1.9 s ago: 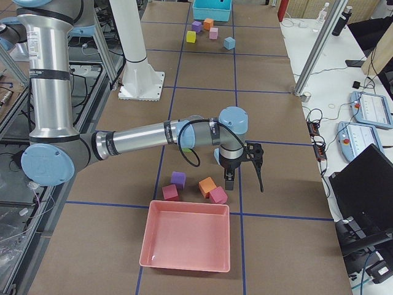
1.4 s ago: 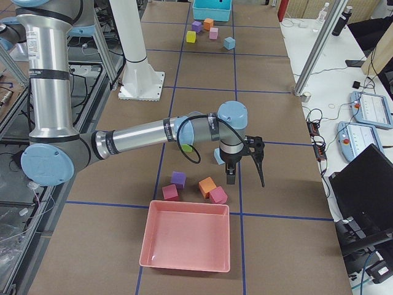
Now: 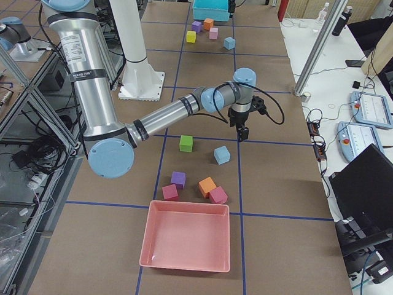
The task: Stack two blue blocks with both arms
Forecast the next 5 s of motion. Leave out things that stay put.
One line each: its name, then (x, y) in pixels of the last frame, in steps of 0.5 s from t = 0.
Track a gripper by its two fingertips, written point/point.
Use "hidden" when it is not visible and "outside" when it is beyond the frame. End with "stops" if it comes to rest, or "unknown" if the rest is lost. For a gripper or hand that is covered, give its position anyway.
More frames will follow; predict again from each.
light blue block: (222, 155) (222, 155) (222, 155) (222, 155) (222, 155) (222, 155) (222, 155) (225, 149) (228, 135) (231, 108) (230, 90)
robot's left gripper: (229, 18)/(231, 23) (231, 25)/(234, 30) (231, 26)/(235, 31) (229, 29)/(234, 35) (229, 30)/(234, 35) (229, 31)/(234, 36) (229, 32)/(234, 38) (229, 33)/(233, 38) (228, 35)/(233, 40) (228, 36)/(232, 42) (227, 40)/(232, 45)
robot's right gripper: (230, 127)/(238, 140) (228, 132)/(237, 145) (226, 140)/(234, 152) (223, 145)/(231, 157) (219, 145)/(227, 157) (216, 148)/(224, 160) (215, 149)/(222, 160) (219, 146)/(225, 154) (228, 130)/(233, 138) (232, 101)/(235, 108) (227, 85)/(229, 92)

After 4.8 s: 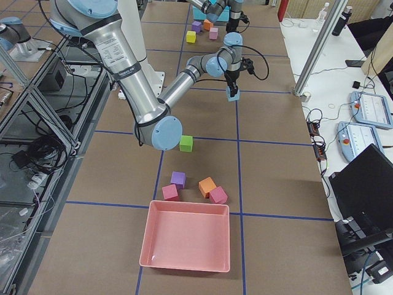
light blue block: (233, 93) (228, 86) (223, 79) (220, 81) (218, 82) (216, 83) (214, 85) stops
light blue block: hidden hidden (229, 43) (233, 40) (236, 37) (237, 36) (237, 36) (238, 36) (238, 39) (236, 48) (231, 58)
robot's left gripper: (228, 38)/(232, 44) (226, 41)/(231, 46) (228, 43)/(232, 47) (232, 40)/(235, 43) (234, 36)/(237, 39) (235, 36)/(237, 39) (235, 36)/(238, 38) (235, 35)/(238, 38) (236, 39)/(238, 42) (235, 49)/(236, 53) (229, 61)/(230, 66)
robot's right gripper: (230, 90)/(232, 97) (223, 80)/(224, 87) (221, 76)/(221, 83) (218, 78)/(219, 83) (216, 79)/(216, 85) (215, 80)/(216, 85) (213, 81)/(213, 87) (210, 79)/(210, 87) (218, 72)/(218, 82) (241, 84)/(244, 95) (252, 98)/(257, 109)

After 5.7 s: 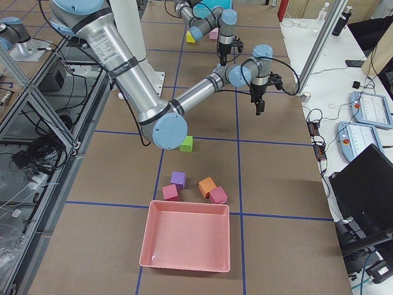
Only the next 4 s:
light blue block: (222, 68) (219, 71) (215, 74) (212, 77) stops
robot's left gripper: (219, 70)/(220, 74) (214, 73)/(214, 78) (211, 75)/(211, 79) (211, 75)/(211, 80) (212, 71)/(212, 79) (219, 52)/(218, 59) (232, 20)/(229, 25) (228, 0)/(225, 5) outside/(215, 3)
robot's right gripper: (253, 103)/(258, 114) (253, 102)/(258, 114) (253, 102)/(258, 114) (253, 102)/(258, 114) (253, 101)/(259, 113) (262, 108)/(267, 120) (265, 145)/(270, 162) (241, 165)/(241, 185) (223, 167)/(222, 188)

